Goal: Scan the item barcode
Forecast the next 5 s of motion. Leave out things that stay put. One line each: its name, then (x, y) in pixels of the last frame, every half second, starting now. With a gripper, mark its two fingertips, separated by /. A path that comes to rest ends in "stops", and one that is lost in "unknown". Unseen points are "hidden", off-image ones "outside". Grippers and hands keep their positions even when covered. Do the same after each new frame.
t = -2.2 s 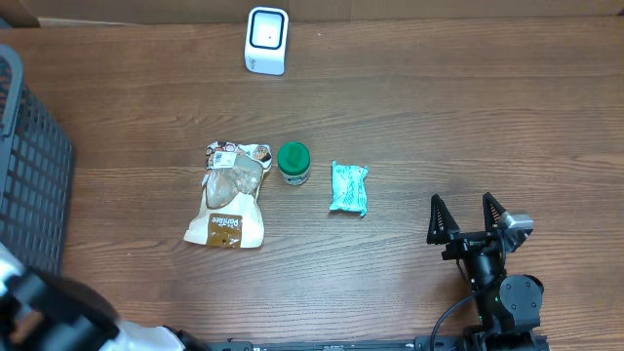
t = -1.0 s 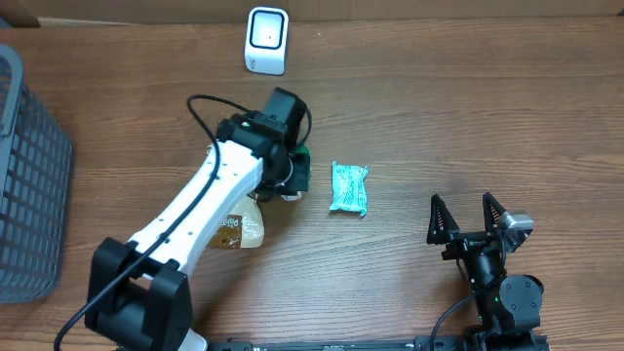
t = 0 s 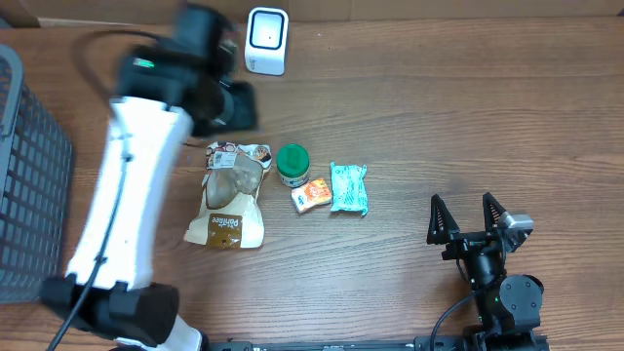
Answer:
robot's left gripper: (227, 122)/(256, 117) (66, 64)/(110, 43) outside outside outside outside outside outside outside outside (108, 57)/(108, 57)

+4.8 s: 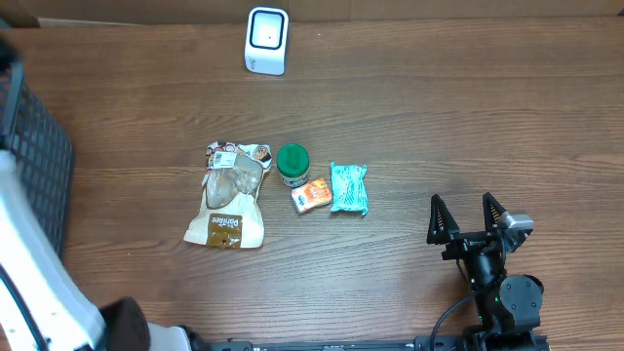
small teal tissue pack: hidden (244, 131) (277, 184) (286, 217) (284, 225) stops
robot's left gripper: outside (246, 137)/(246, 137) (290, 195)/(292, 195) (279, 188)/(298, 191) (203, 127)/(241, 125) (70, 138)/(127, 119) (58, 140)/(116, 120) stops
robot's right gripper: (437, 197)/(483, 194) (437, 197)/(483, 194) (437, 197)/(483, 194) (437, 197)/(483, 194) (437, 197)/(483, 194) (437, 197)/(483, 194) (437, 197)/(483, 194) (437, 197)/(483, 194) (437, 197)/(483, 194) (437, 197)/(483, 194) (425, 203)/(469, 194)

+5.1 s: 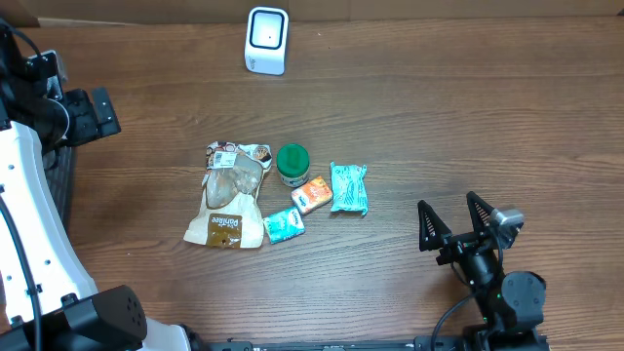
robot's right gripper: (423, 203)/(467, 193) (405, 178)/(446, 169) (360, 178)/(395, 181) (361, 175)/(361, 175) (357, 205)/(357, 205) (348, 193)/(358, 195) (351, 203)/(351, 203) (353, 218)/(356, 219) (372, 178)/(381, 179) (347, 167)/(351, 169) (351, 180)/(356, 182)

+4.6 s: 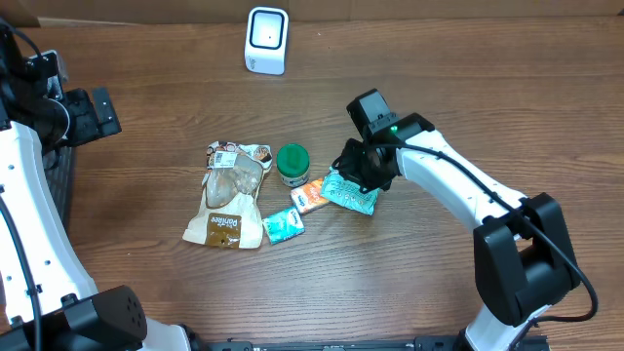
small orange packet: (310, 196) (310, 196) (310, 196) (310, 196) (310, 196) (310, 196) (310, 196) (310, 196) (294, 201) stops
small teal tissue pack: (284, 225) (284, 225) (284, 225) (284, 225) (284, 225) (284, 225) (284, 225) (284, 225) (275, 236) stops
light turquoise wipes packet: (349, 192) (351, 190) (353, 189) (354, 187) (355, 185) (356, 183) (356, 183) (356, 183) (338, 181) (352, 155) (348, 147)
robot's right gripper: (348, 176)/(352, 177) (348, 178)/(356, 181) (346, 161)/(360, 163) (344, 216)/(357, 219) (360, 207)/(371, 209) (376, 165)/(391, 169) (381, 170)/(396, 175) (366, 184)/(377, 189) (353, 186)/(354, 186) (374, 154)/(374, 154) (365, 157)/(365, 157)

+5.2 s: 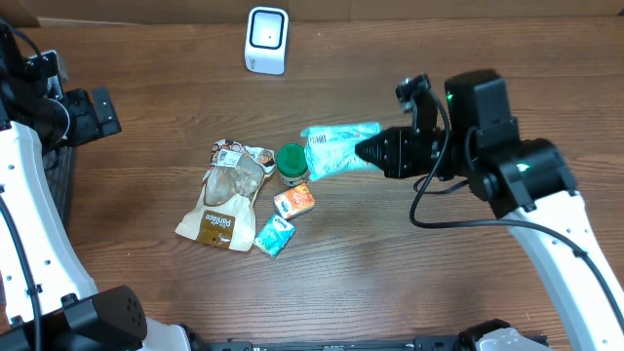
light turquoise wipes packet: (342, 149) (338, 107) (324, 46) hidden hidden hidden (330, 14) (375, 60) (437, 124) (453, 140) (458, 144)
robot's right gripper: (363, 147)/(363, 147) (359, 110)/(359, 110) (332, 16)/(332, 16) outside outside (284, 4)/(284, 4) outside (460, 79)/(460, 80) (461, 133)/(461, 133) (479, 155)/(479, 155) (485, 149)/(485, 149)

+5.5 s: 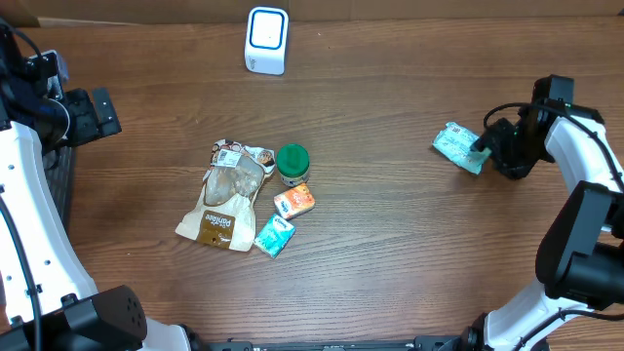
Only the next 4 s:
green-lidded jar: (293, 165) (293, 165) (293, 165) (293, 165) (293, 165) (294, 165) (294, 165) (300, 142) (316, 110)
robot's right gripper: (473, 148)/(494, 166) (449, 97)/(477, 112) (331, 144)/(360, 142) (284, 143)/(315, 122) (277, 173)/(302, 146) (279, 171)/(302, 146) (281, 167)/(299, 148) (293, 161)/(314, 147) (318, 86)/(333, 83)

